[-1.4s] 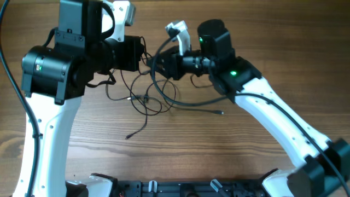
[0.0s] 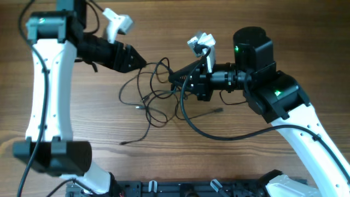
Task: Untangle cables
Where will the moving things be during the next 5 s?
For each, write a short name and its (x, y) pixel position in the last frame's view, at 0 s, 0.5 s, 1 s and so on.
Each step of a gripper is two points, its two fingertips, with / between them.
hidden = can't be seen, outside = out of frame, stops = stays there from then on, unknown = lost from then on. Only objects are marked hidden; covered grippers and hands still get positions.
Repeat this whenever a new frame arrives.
thick black cable: (167, 94) (167, 95) (167, 95) (166, 94) (165, 89) (167, 90) (169, 85) (171, 92) (170, 97) (170, 97) (167, 102)
long thin black cable: (149, 90) (150, 91) (152, 92) (153, 92) (153, 88) (151, 89) (157, 84) (164, 84) (160, 90) (153, 86) (148, 85)
robot's left gripper: (136, 61)/(147, 65) (158, 69)/(168, 65) (165, 83)/(174, 73) (167, 64)/(167, 64) (155, 66)/(159, 50) (168, 75)/(172, 62) (153, 67)/(157, 58) (136, 58)/(146, 59) (158, 60)/(160, 60) (143, 55)/(143, 55) (137, 53)/(137, 53)
robot's right gripper: (171, 78)/(171, 78) (171, 78)/(171, 78) (167, 75)/(167, 75) (169, 73)/(169, 73) (157, 64)/(157, 64) (158, 57)/(158, 57) (173, 39)/(173, 39) (178, 65)/(179, 65) (176, 69)/(178, 69) (179, 70)/(195, 69) (158, 74)/(165, 64)

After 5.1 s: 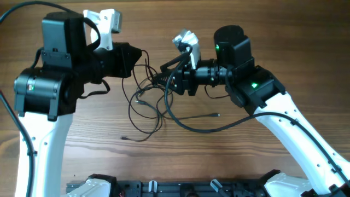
thick black cable: (167, 103) (167, 102) (167, 102) (164, 103) (163, 104) (170, 101) (175, 88) (181, 78) (186, 85) (185, 88) (178, 90)
long thin black cable: (147, 85) (150, 86) (153, 88) (139, 88) (138, 85) (156, 82) (160, 78) (165, 74) (170, 74) (149, 71) (111, 67)
thin black cable: (149, 111) (150, 111) (150, 111) (146, 110) (143, 109) (149, 101) (146, 101) (144, 102) (146, 103) (135, 106) (115, 111)
robot's left gripper: (140, 52)/(140, 52) (142, 54)/(142, 54) (129, 58)/(129, 58) (116, 48)/(116, 48) (126, 48)/(126, 48) (82, 39)/(82, 39) (69, 49)/(70, 48) (149, 62)/(161, 64) (164, 65)/(174, 63) (133, 70)/(133, 70) (61, 30)/(61, 30)
robot's right gripper: (156, 78)/(161, 69) (154, 74)/(154, 73) (176, 68)/(178, 68) (162, 70)/(173, 64) (157, 95)/(159, 85) (196, 76)/(196, 76) (196, 68)/(196, 68) (195, 57)/(195, 57) (195, 59)/(195, 59) (227, 67)/(227, 67) (212, 76)/(220, 77)

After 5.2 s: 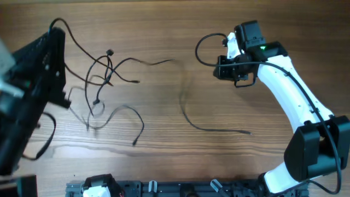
thick black cable: (175, 90) (172, 102) (169, 113) (167, 120) (166, 121) (164, 120) (162, 115) (161, 114) (161, 117) stops
long thin black cable: (96, 66) (106, 71) (115, 76) (121, 79) (118, 74) (104, 66) (78, 61) (62, 62) (58, 72) (60, 100) (70, 106)
thin black cable: (107, 112) (111, 120) (116, 127) (119, 131) (119, 131) (123, 129) (137, 122) (145, 118) stops
robot's left gripper: (60, 28)/(60, 28) (91, 36)/(91, 36) (118, 33)/(118, 33) (111, 35)/(111, 35) (112, 36)/(112, 36) (70, 27)/(70, 27) (28, 11)/(28, 11) outside outside outside outside
robot's right gripper: (217, 74)/(220, 74) (173, 68)/(185, 55) (147, 67)/(154, 55) (130, 73)/(141, 68) (116, 80)/(127, 75) (171, 63)/(183, 67) (220, 66)/(231, 70) (187, 65)/(204, 63) (166, 77)/(183, 71) (138, 100)/(150, 86) (147, 98)/(161, 88)

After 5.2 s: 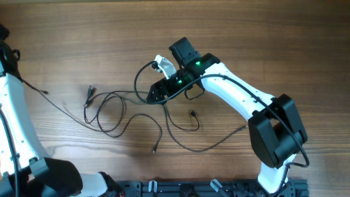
thick black cable: (161, 116) (161, 116) (161, 116) (162, 116) (162, 116) (163, 117) (163, 117) (159, 114) (117, 81) (61, 50) (36, 55)
long thin black cable: (74, 108) (68, 100) (66, 100) (54, 102) (42, 105) (34, 108) (39, 113) (41, 115) (41, 111) (41, 109) (41, 108)
thin black cable: (145, 118) (145, 118) (145, 118) (145, 118) (145, 118) (145, 118) (145, 118) (145, 118) (138, 113) (123, 102) (118, 97)
robot's left gripper: outside (2, 70)/(19, 44) (77, 137)/(85, 117) (81, 127)/(81, 127) outside outside (76, 97)/(95, 81) (96, 101)/(108, 97) outside outside outside
robot's right gripper: (148, 100)/(163, 90) (150, 102)/(165, 93) (161, 97)/(177, 90) (161, 97)/(177, 90) (159, 96)/(176, 89) (159, 97)/(175, 90) (162, 94)/(179, 89) (163, 94)/(180, 89) (162, 94)/(179, 89) (145, 94)/(160, 86) (153, 98)/(171, 93)

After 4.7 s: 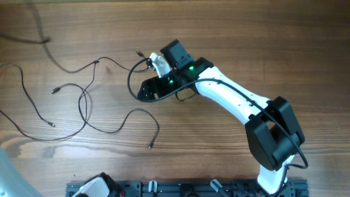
thick black cable: (38, 38) (35, 66) (31, 93) (29, 96) (29, 95) (30, 95) (30, 94) stops
thin black cable: (118, 97) (118, 97) (118, 97) (118, 97) (101, 77) (80, 52) (53, 50) (46, 63) (46, 74) (46, 82) (46, 82)
robot's left gripper: outside outside (52, 47)/(71, 35) (82, 67)/(102, 66) (89, 66)/(97, 67) (70, 12)/(70, 12) outside outside/(5, 32) (14, 63)/(36, 35) (62, 88)/(92, 74) (62, 89)/(92, 74)
robot's right gripper: (140, 96)/(157, 89) (153, 99)/(172, 94) (178, 78)/(197, 78) (180, 80)/(199, 79) (180, 80)/(199, 79) (179, 80)/(199, 78) (181, 84)/(200, 83) (181, 85)/(201, 84) (184, 76)/(207, 68) (216, 77)/(247, 65) (221, 50)/(253, 40)

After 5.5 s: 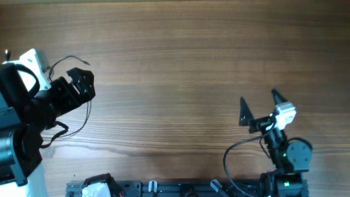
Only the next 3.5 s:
robot's left gripper: (62, 89)/(92, 74) (62, 89)/(92, 74) (61, 89)/(92, 74) (76, 79)/(110, 77) (101, 101)/(128, 104) (105, 104)/(131, 106) stops
robot's right gripper: (241, 98)/(271, 91) (241, 105)/(269, 98) stops

